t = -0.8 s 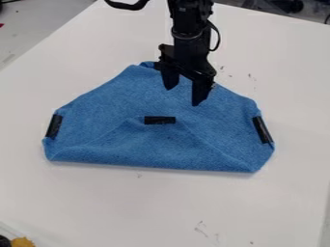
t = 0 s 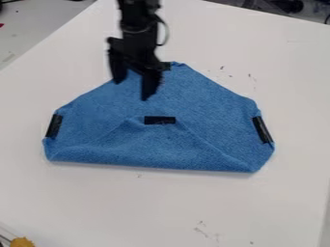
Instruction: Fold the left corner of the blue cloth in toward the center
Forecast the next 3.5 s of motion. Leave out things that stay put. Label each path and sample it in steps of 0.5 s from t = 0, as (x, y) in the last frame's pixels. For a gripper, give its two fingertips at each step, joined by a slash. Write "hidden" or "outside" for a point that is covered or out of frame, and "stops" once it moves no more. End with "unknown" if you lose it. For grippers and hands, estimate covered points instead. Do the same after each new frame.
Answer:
blue cloth: (160, 125) (160, 125) (160, 125) (160, 125) (160, 124) (159, 123) (163, 123) (174, 124)
black robot gripper: (118, 84)/(144, 100) (63, 119)/(92, 131) (38, 124)/(68, 136) (31, 129)/(60, 139) (41, 124)/(62, 132) (54, 117)/(65, 121) (78, 112)/(84, 114) (121, 112)/(126, 114)

